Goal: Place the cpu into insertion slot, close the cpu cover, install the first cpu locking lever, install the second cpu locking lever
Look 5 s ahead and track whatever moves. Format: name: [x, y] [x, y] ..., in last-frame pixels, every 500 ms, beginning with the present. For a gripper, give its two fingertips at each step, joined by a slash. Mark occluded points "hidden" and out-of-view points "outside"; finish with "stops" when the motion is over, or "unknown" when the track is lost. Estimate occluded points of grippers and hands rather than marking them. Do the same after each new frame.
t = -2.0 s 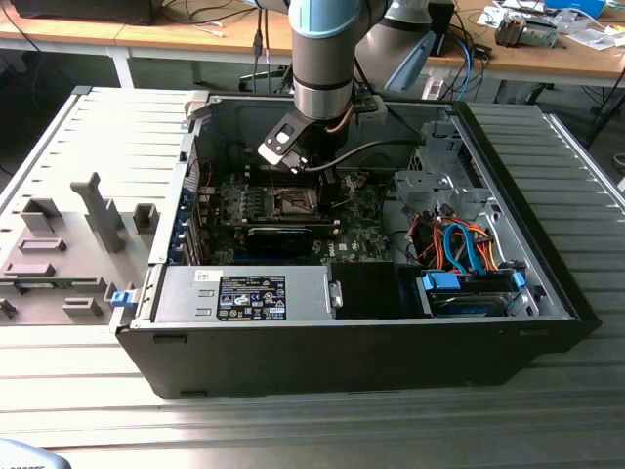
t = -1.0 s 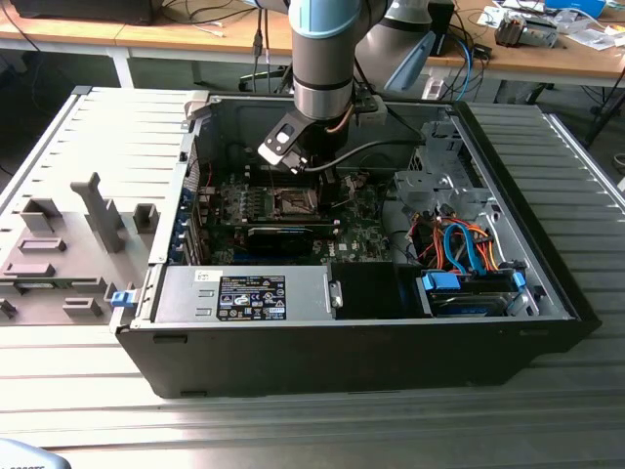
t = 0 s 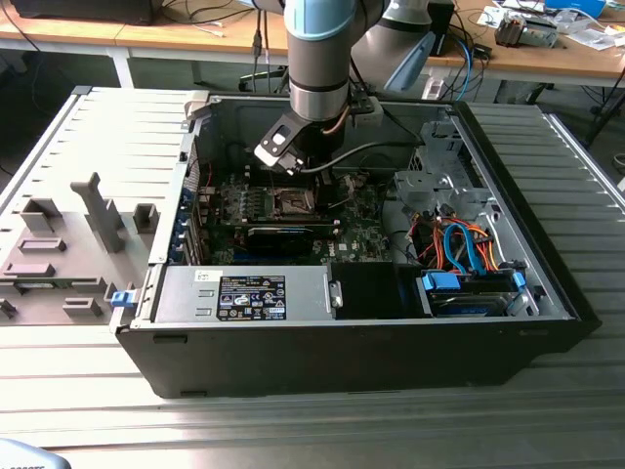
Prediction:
gripper: [321, 212]/[316, 194] [317, 210]/[312, 192] [313, 209]/[308, 190] [305, 213]/[302, 194] [301, 213]/[300, 195] stops

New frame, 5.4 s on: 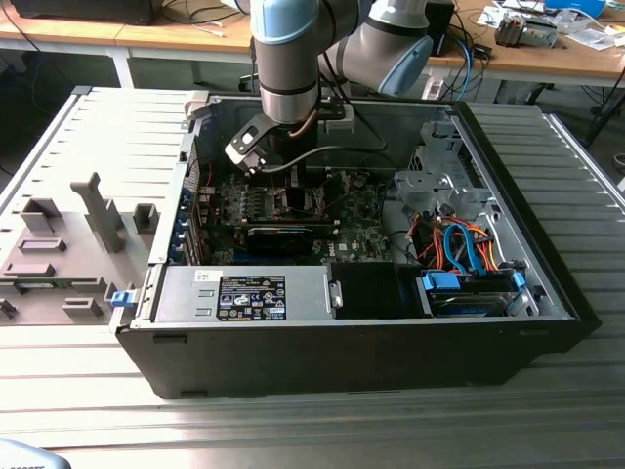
gripper: [298, 216]/[297, 197] [298, 216]/[297, 197] [298, 216]/[297, 197] [298, 217]/[297, 196] [298, 211]/[297, 190] [298, 209]/[297, 192] [296, 209]/[296, 202] [296, 207]/[296, 207] [297, 203]/[297, 203] stops

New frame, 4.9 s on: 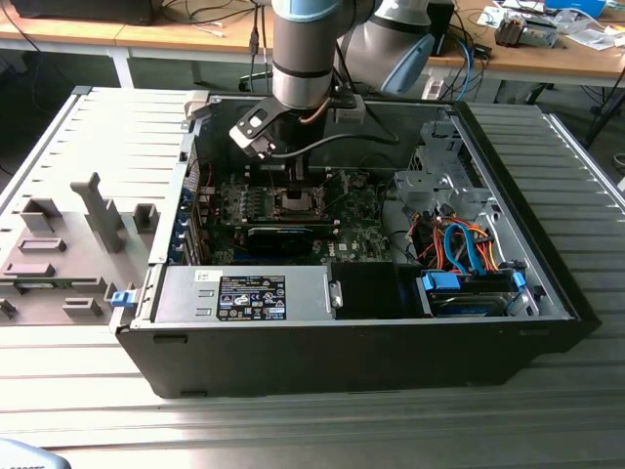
gripper: [294, 199]/[294, 199] [294, 199]/[294, 199] [294, 199]/[294, 199] [294, 199]/[294, 199] [295, 196]/[294, 196] [295, 189]/[295, 189] [295, 184]/[295, 184] [295, 178]/[295, 177] [296, 170]/[296, 170] [296, 164]/[296, 164] [296, 163]/[296, 163]

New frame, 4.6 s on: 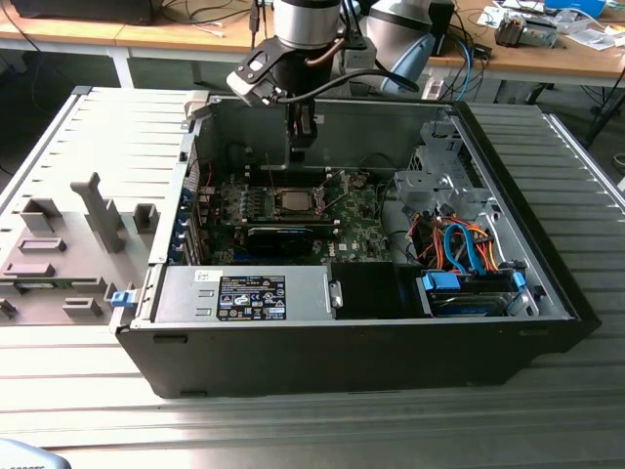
gripper: [296, 163]/[296, 163] [296, 163]/[296, 163] [296, 163]/[296, 163] [299, 163]/[299, 163] [306, 163]/[306, 163] [312, 163]/[312, 163] [318, 164]/[318, 163] [325, 164]/[325, 164] [329, 164]/[329, 164] [332, 164]/[332, 164] [334, 165]/[334, 164]

